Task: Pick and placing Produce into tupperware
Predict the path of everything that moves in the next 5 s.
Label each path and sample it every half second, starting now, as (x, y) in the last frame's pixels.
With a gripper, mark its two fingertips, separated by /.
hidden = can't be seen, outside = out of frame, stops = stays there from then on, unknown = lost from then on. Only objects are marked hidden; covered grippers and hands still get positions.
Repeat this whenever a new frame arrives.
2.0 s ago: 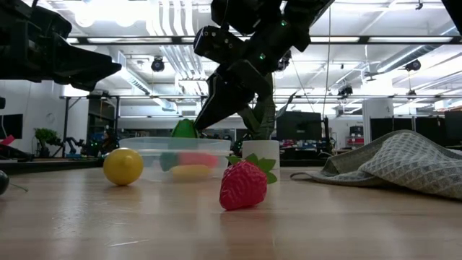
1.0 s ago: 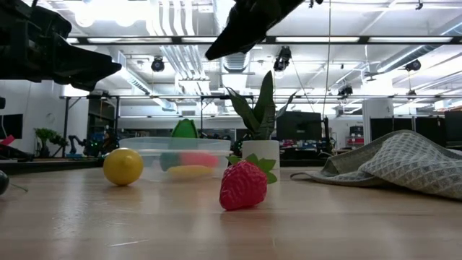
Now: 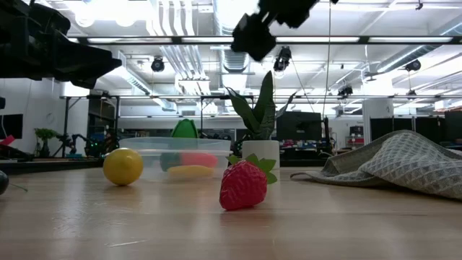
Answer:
red toy strawberry: (245, 183) (245, 183) (245, 183) (244, 184) (234, 184) (232, 184) (232, 184) (232, 184) (236, 185) (229, 171) (212, 148)
robot's right gripper: (262, 14)/(236, 49) (272, 62)/(247, 92) (259, 82)/(237, 103) (265, 138)/(245, 151) (262, 176)/(241, 186) (259, 155)/(238, 169) (258, 159)/(240, 170) (258, 170)/(249, 175) (255, 173)/(251, 175) (253, 173)/(253, 173) (227, 139)/(227, 139)

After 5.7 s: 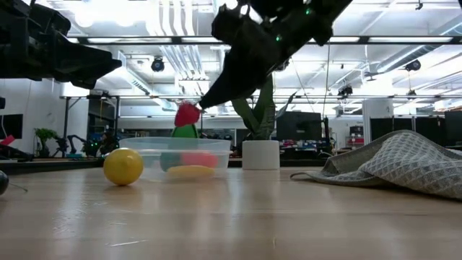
red toy strawberry: (188, 115) (188, 121) (186, 122) (185, 130) (192, 160) stops
robot's left gripper: (119, 70)/(110, 65) (119, 70)/(110, 65) (119, 70)/(110, 65) (119, 70)/(110, 65) (119, 70)/(110, 65) (119, 64)/(111, 59) (119, 63)/(111, 57) (119, 63)/(111, 58) (123, 87)/(123, 83) (133, 87)/(134, 85) (134, 78)/(123, 68)
robot's right gripper: (203, 105)/(203, 105) (206, 112)/(206, 112) (198, 112)/(198, 112) (198, 113)/(198, 113) (198, 106)/(198, 108) outside/(255, 2) (325, 17)/(320, 23) (358, 28)/(354, 33) (351, 34)/(349, 37) (345, 31)/(344, 33) (345, 32)/(344, 33)

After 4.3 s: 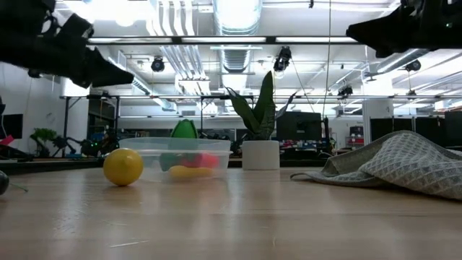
dark toy cherry: (148, 161) (148, 161) (148, 161) (148, 161) (148, 161) (148, 161) (148, 161) (148, 161) (148, 161) (151, 161) (154, 153)
robot's left gripper: (131, 86)/(133, 85) (135, 59)/(122, 42) (139, 103)/(138, 106) (153, 135)/(149, 140) (164, 155)/(162, 160) (164, 161)/(163, 165) (164, 162)/(162, 166) (166, 163)/(165, 166) (163, 167)/(162, 170) (164, 168)/(164, 168) (167, 158)/(167, 158)

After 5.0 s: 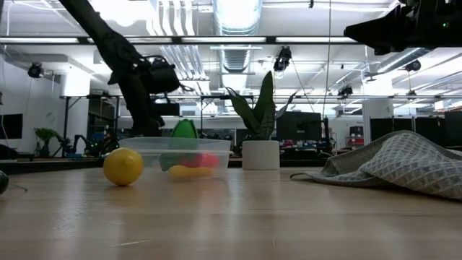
dark toy cherry: (154, 153) (157, 130) (160, 106) (154, 125) (147, 149) (147, 156) (147, 163) (147, 168) stops
robot's left gripper: (167, 158)/(167, 158) (176, 111)/(176, 111) (166, 107)/(166, 107) (162, 126)/(162, 126) (160, 144)/(157, 144) (164, 136)/(156, 136) (173, 107)/(169, 109) (167, 128)/(168, 128) (160, 152)/(164, 152) (160, 161)/(166, 161) (160, 170)/(166, 170)

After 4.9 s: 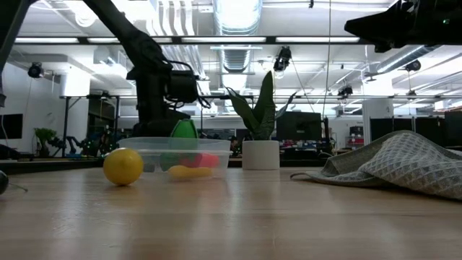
red toy cherry: hidden hidden hidden (159, 128) (158, 116) (152, 126) (146, 147) (146, 161) stops
robot's left gripper: (160, 168)/(165, 169) (160, 171)/(165, 172) (163, 171)/(164, 172) (157, 148)/(158, 148) (164, 110)/(163, 110) (157, 127)/(155, 126) (152, 150)/(148, 150) (155, 145)/(150, 146) (173, 105)/(172, 108) (195, 85)/(196, 89) (201, 113)/(200, 121)

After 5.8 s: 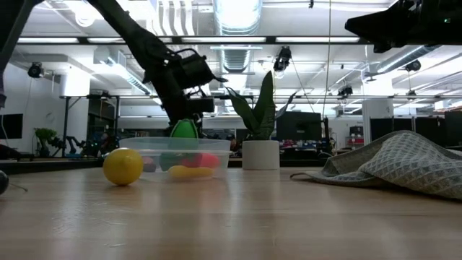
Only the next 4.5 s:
robot's left gripper: (205, 147)/(203, 154) (205, 156)/(202, 163) (205, 157)/(202, 164) (206, 160)/(203, 167) (205, 163)/(204, 166) (204, 163)/(203, 165) (204, 158)/(203, 160) (202, 136)/(201, 137) (197, 103)/(197, 103) (189, 110)/(189, 110)

